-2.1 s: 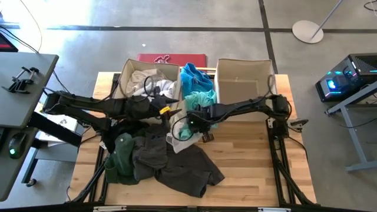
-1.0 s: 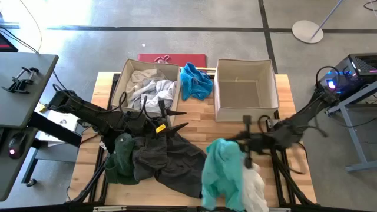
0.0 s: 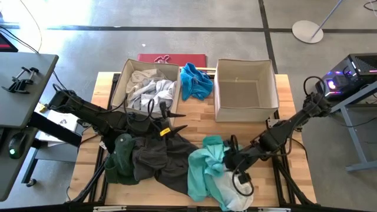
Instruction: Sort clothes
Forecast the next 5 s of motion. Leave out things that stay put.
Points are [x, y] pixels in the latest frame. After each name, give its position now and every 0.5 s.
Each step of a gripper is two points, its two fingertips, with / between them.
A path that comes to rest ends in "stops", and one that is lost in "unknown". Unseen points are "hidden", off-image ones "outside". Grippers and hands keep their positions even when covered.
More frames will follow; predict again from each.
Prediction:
teal shorts with white lining: [217, 173] [217, 169] [214, 163] [209, 156] [205, 155] [204, 155] [204, 155] [207, 153] [203, 124] [170, 79] [152, 78]
robot's left gripper: [186, 116]/[187, 125] [185, 117]/[186, 126] [188, 120]/[189, 129] [204, 128]/[205, 137] [205, 134]/[204, 146] [206, 139]/[204, 152] [205, 141]/[203, 153] [204, 146]/[203, 150] [210, 128]/[211, 129] [164, 68]/[165, 69] [153, 78]/[154, 79]
robot's right gripper: [226, 172]/[223, 164] [227, 173]/[222, 161] [226, 161]/[226, 160] [219, 144]/[219, 144] [207, 143]/[207, 142] [202, 146]/[202, 146] [204, 147]/[204, 147] [209, 147]/[210, 139] [223, 152]/[223, 142] [220, 154]/[220, 145] [219, 154]/[219, 144]

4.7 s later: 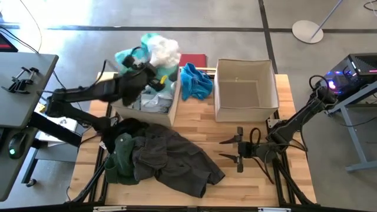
teal shorts with white lining: [151, 64] [152, 88] [152, 88] [151, 88] [151, 88] [150, 89] [150, 88] [151, 88] [150, 88] [149, 88] [146, 88]
robot's left gripper: [153, 59]/[154, 60] [154, 90]/[155, 90] [154, 92]/[156, 94] [154, 73]/[159, 78] [167, 80]/[170, 82] [165, 87]/[166, 88] [154, 80]/[156, 81] [150, 102]/[152, 103] [149, 94]/[151, 95] [169, 87]/[170, 88] [185, 85]/[186, 86]

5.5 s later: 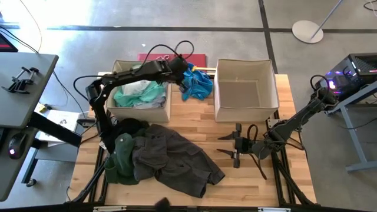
blue garment: [196, 83] [196, 84] [196, 84] [196, 83] [196, 83] [196, 83] [196, 83] [195, 85] [195, 98] [195, 108] [195, 110]
robot's left gripper: [180, 77]/[180, 77] [198, 79]/[199, 81] [191, 78]/[197, 83] [198, 82]/[203, 87] [201, 86]/[203, 89] [195, 86]/[197, 88] [185, 90]/[187, 93] [185, 94]/[185, 94] [188, 115]/[188, 115] [198, 113]/[198, 113] [194, 98]/[196, 105]

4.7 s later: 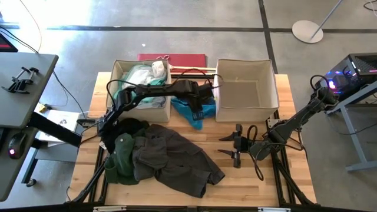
blue garment: [195, 110] [195, 110] [196, 110] [184, 91] [171, 73] [150, 79] [148, 90] [147, 88] [147, 90] [146, 94] [147, 94]
robot's left gripper: [197, 106]/[197, 109] [190, 101]/[192, 107] [189, 107]/[189, 108] [198, 93]/[198, 93] [164, 67]/[164, 67] [138, 75]/[138, 75] [151, 98]/[151, 98] [145, 83]/[150, 86] [144, 84]/[148, 86] [145, 96]/[148, 98] [146, 106]/[148, 108]

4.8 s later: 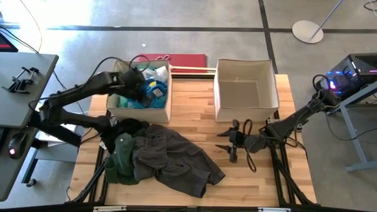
dark gray shorts: [175, 161] [175, 161] [175, 161] [200, 161] [210, 161] [213, 161] [213, 154] [222, 115] [264, 93] [247, 115] [208, 164]
robot's left gripper: [145, 97]/[148, 99] [145, 124]/[147, 127] [145, 152]/[147, 157] [175, 152]/[175, 154] [194, 149]/[194, 150] [185, 153]/[185, 153] [179, 149]/[179, 149] [170, 145]/[170, 146] [171, 143]/[171, 144] [165, 131]/[165, 131] [159, 129]/[159, 129]
robot's right gripper: [215, 145]/[216, 136] [208, 149]/[209, 140] [208, 149]/[209, 140] [205, 154]/[205, 145] [204, 155]/[203, 146] [198, 154]/[197, 143] [197, 142]/[197, 141] [244, 82]/[244, 81] [318, 41]/[318, 41] [277, 87]/[277, 87] [224, 140]/[224, 140]

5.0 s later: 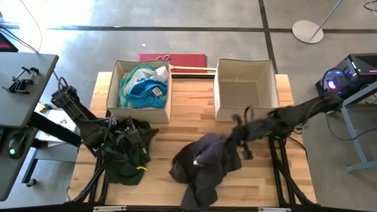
dark gray shorts: [206, 167] [204, 168] [204, 168] [200, 164] [197, 158] [204, 131] [228, 81] [242, 73] [241, 85] [242, 89] [242, 89]
robot's left gripper: [159, 129]/[159, 130] [165, 133]/[165, 133] [178, 156]/[178, 157] [187, 143]/[187, 143] [180, 142]/[180, 143] [168, 159]/[168, 160] [166, 156]/[166, 157] [167, 156]/[167, 156] [167, 156]/[167, 156] [167, 156]/[167, 156] [166, 152]/[166, 152]
robot's right gripper: [224, 143]/[224, 143] [217, 150]/[216, 144] [217, 164]/[210, 152] [214, 171]/[207, 161] [204, 152]/[204, 150] [206, 132]/[206, 131] [262, 65]/[262, 65] [253, 71]/[253, 71] [249, 88]/[249, 88] [250, 97]/[254, 94] [233, 74]/[238, 70]

